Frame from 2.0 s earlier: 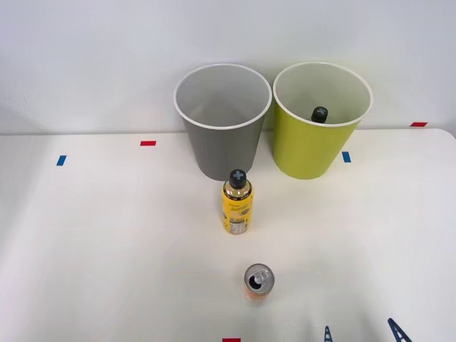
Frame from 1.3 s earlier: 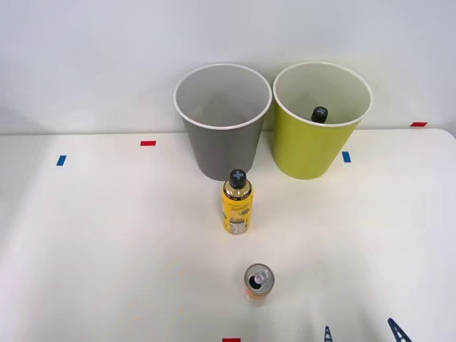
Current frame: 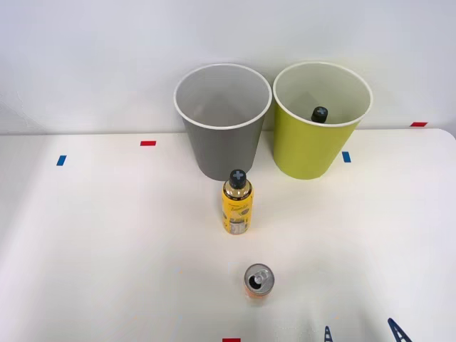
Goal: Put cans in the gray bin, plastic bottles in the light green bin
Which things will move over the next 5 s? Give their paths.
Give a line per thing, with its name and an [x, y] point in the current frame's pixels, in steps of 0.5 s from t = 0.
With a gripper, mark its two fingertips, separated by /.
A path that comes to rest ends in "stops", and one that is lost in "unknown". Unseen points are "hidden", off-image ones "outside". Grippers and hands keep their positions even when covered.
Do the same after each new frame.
orange and white drink can: [258, 284] [258, 284] [258, 284] [258, 284] [258, 284] [258, 284] [258, 284] [258, 284] [258, 284] [260, 283] [284, 273]
robot's right gripper: [330, 330]/[388, 323] [330, 330]/[388, 323] [317, 338]/[372, 324] outside/[343, 317] [280, 341]/[328, 305] [266, 326]/[311, 291] [243, 305]/[285, 269] [230, 295]/[271, 259] [231, 286]/[262, 259] [247, 271]/[249, 270] [271, 259]/[272, 259]

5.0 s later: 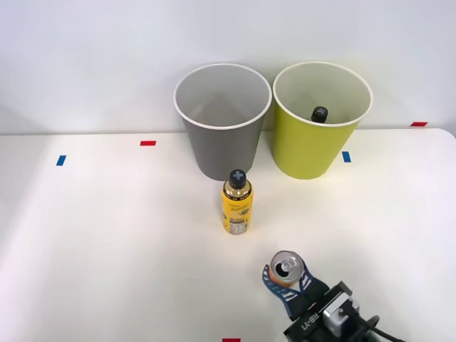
orange and white drink can: [284, 273] [304, 230] [302, 171] [285, 107] [252, 54] [226, 49] [215, 79] hidden hidden hidden hidden
robot's right gripper: [271, 259]/[272, 259] [292, 214]/[293, 213] [298, 147]/[299, 147] [274, 82]/[275, 82] [244, 20]/[245, 19] [209, 11]/[211, 11] [193, 17]/[215, 12] [186, 26]/[235, 11] [229, 51]/[283, 28] [305, 102]/[365, 82] [326, 179]/[383, 167]

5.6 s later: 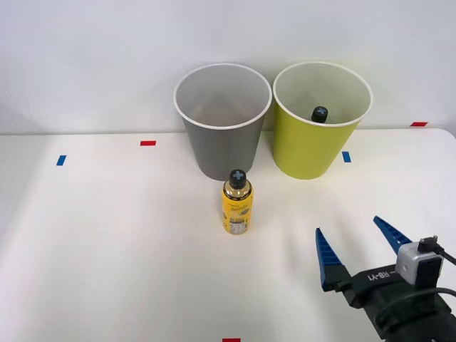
robot's right gripper: [321, 231]/[375, 221] [322, 253]/[375, 242] [302, 261]/[351, 249] [299, 293]/[350, 274] [307, 309]/[362, 298] stops

